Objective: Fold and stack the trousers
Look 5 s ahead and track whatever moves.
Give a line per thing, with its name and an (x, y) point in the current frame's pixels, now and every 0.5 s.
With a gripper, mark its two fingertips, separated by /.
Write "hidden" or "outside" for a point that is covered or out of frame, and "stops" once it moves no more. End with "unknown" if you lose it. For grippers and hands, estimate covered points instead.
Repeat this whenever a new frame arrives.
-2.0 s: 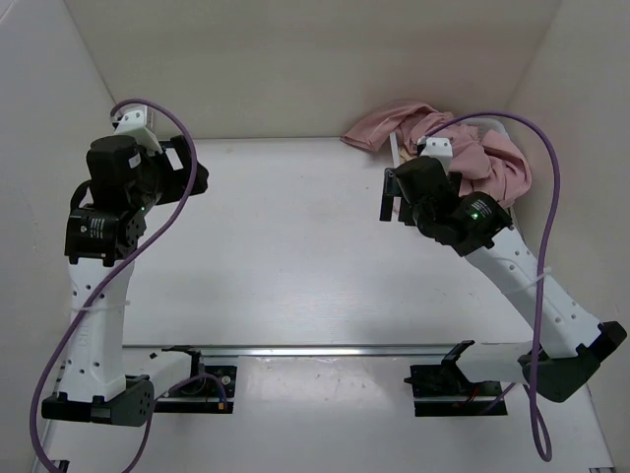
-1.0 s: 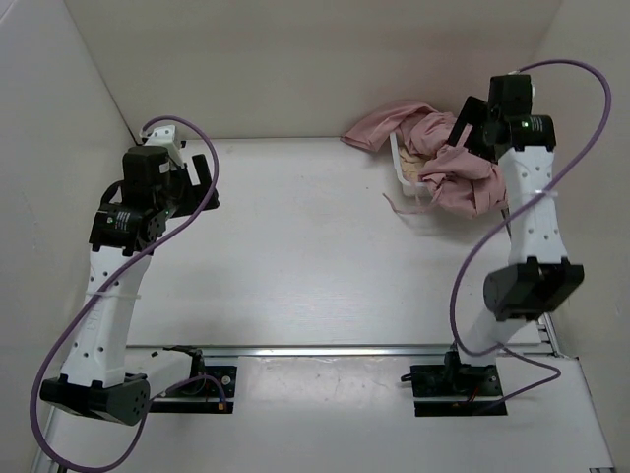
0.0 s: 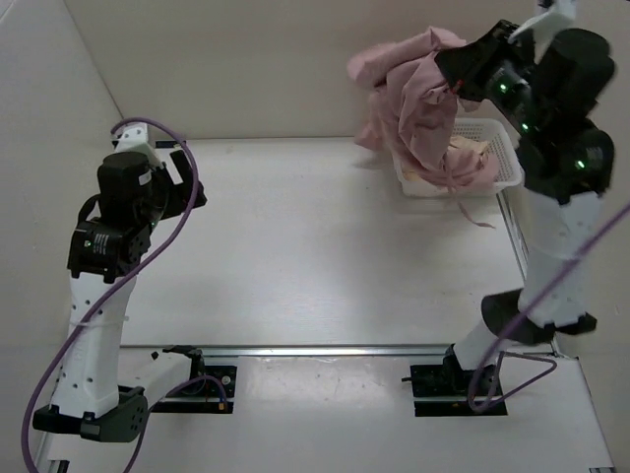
pink trousers: (419, 113) (359, 187) (330, 223) (331, 221) (319, 215) (315, 236) (315, 235) (321, 238) (336, 237) (361, 241) (361, 241)
robot's left gripper: (162, 194)/(200, 183) (149, 189)/(185, 172) (225, 248)/(254, 237) (274, 226)/(274, 226) (298, 180)/(302, 180) (262, 205)/(272, 204) (222, 261)/(249, 247) (279, 238)/(279, 238) (400, 186)/(407, 188) (300, 192)/(307, 189) (256, 269)/(283, 260)
robot's right gripper: (437, 55)/(437, 55) (347, 194)/(378, 196) (380, 254)/(414, 258) (382, 251)/(417, 256) (412, 198)/(450, 207) (412, 240)/(450, 248) (407, 245)/(443, 253) (408, 245)/(444, 253) (446, 238)/(481, 257) (425, 248)/(461, 261) (348, 295)/(376, 299)

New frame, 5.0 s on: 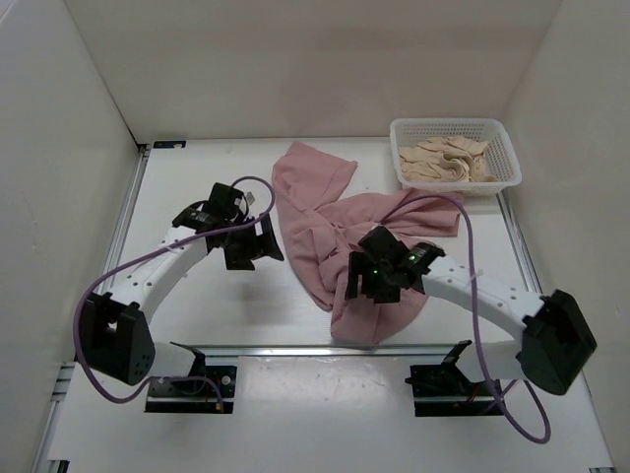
pink trousers: (361, 241) (358, 233) (362, 230) (362, 222) (359, 208) (357, 200) (346, 255) (345, 261) (339, 254) (340, 239) (349, 235)
robot's left gripper: (256, 267)/(283, 258) (258, 264)/(283, 255) (294, 289)/(322, 284) (310, 273)/(310, 273) (262, 120)/(262, 120) (233, 231)/(262, 222) (210, 229)/(220, 225) (214, 202)/(238, 191) (218, 194)/(218, 194) (145, 116)/(145, 116) (157, 255)/(179, 231)
robot's right gripper: (347, 296)/(373, 299) (381, 278)/(381, 278) (458, 263)/(458, 263) (459, 267)/(459, 267) (444, 155)/(444, 155) (468, 233)/(468, 233) (459, 273)/(459, 273) (457, 269)/(457, 269) (455, 262)/(455, 262) (491, 143)/(491, 143) (466, 272)/(490, 301)

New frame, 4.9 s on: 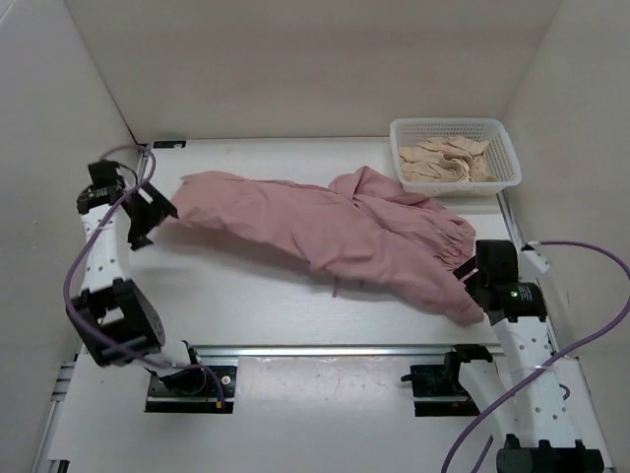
pink trousers: (349, 235) (349, 237) (349, 237) (350, 238) (352, 242) (341, 241) (332, 222) (325, 196) (332, 268) stops
robot's left gripper: (152, 240)/(175, 216) (154, 221)/(164, 211) (182, 216)/(203, 198) (197, 200)/(201, 196) (189, 197)/(189, 197) (161, 183)/(161, 183) (156, 167)/(156, 167) (133, 163)/(133, 163) (125, 201)/(150, 175) (167, 194)/(197, 177) (173, 206)/(203, 192)
robot's right gripper: (467, 273)/(490, 300) (469, 255)/(470, 256) (430, 271)/(457, 295) (435, 285)/(454, 304) (419, 306)/(436, 332) (420, 301)/(433, 323) (448, 221)/(448, 221) (474, 233)/(474, 233) (462, 239)/(487, 269) (353, 178)/(381, 187) (336, 186)/(336, 186)

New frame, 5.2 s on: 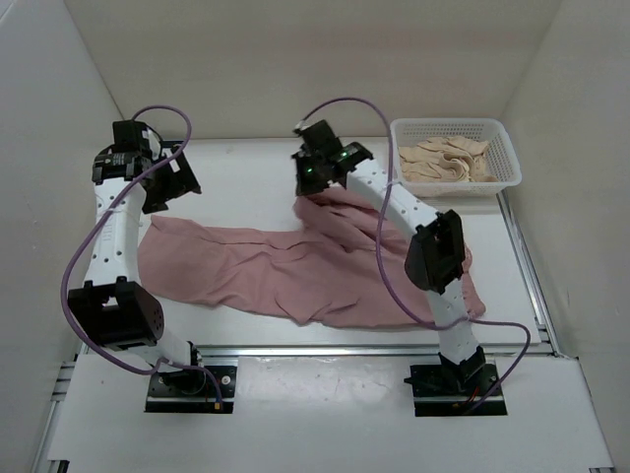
pink trousers: (325, 269) (300, 275) (298, 271) (298, 271) (297, 272) (295, 274) (291, 279) (288, 283) (286, 276) (290, 266) (299, 264)
robot's left gripper: (168, 206)/(198, 190) (180, 201)/(209, 186) (267, 220)/(296, 221) (283, 222)/(283, 222) (283, 217)/(283, 217) (231, 185)/(231, 185) (221, 188)/(225, 187) (233, 197)/(262, 193) (228, 183)/(228, 183) (177, 137)/(177, 137) (195, 167)/(219, 153)
robot's right gripper: (297, 194)/(297, 194) (300, 231)/(332, 227) (403, 226)/(434, 237) (409, 218)/(426, 236) (397, 221)/(404, 230) (421, 252)/(421, 252) (443, 262)/(443, 262) (445, 264)/(445, 264) (452, 262)/(452, 262) (471, 253)/(471, 253) (480, 236)/(480, 236)

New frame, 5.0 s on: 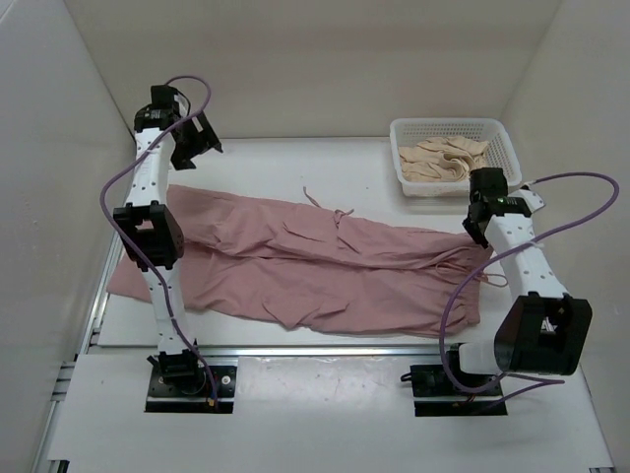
pink trousers: (299, 264) (299, 264) (299, 264) (299, 264) (290, 255) stops
robot's left gripper: (195, 165)/(220, 150) (165, 175)/(172, 171) (184, 196)/(202, 187) (195, 193)/(195, 193) (168, 132)/(168, 132) (180, 167)/(204, 153) (156, 146)/(158, 145) (178, 205)/(195, 192) (189, 184)/(189, 184) (154, 143)/(180, 126) (162, 198)/(163, 197)
robot's right gripper: (480, 237)/(480, 237) (479, 235)/(479, 235) (473, 241)/(473, 241) (468, 245)/(468, 245) (469, 235)/(469, 235) (463, 213)/(481, 233) (472, 230)/(490, 251) (466, 235)/(486, 254) (465, 230)/(484, 249) stops

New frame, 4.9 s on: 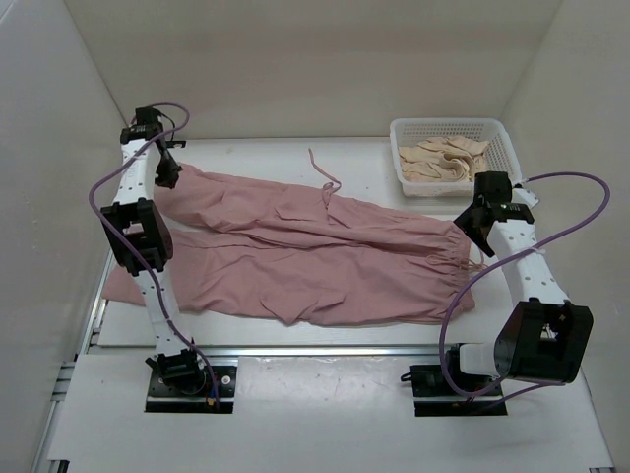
robot's left gripper: (171, 187)/(171, 187) (153, 216)/(171, 202) (173, 211)/(177, 208) (174, 178)/(174, 178) (166, 175)/(189, 159) (166, 182)/(166, 182) (173, 222)/(173, 222) (171, 200)/(172, 200) (170, 192)/(184, 180) (183, 190)/(183, 190) (154, 185)/(159, 181)
robot's right gripper: (467, 229)/(486, 248) (464, 231)/(483, 250) (462, 233)/(481, 252) (463, 233)/(482, 251) (461, 232)/(480, 250) (461, 233)/(480, 252) (461, 234)/(480, 252) (460, 235)/(479, 253) stops

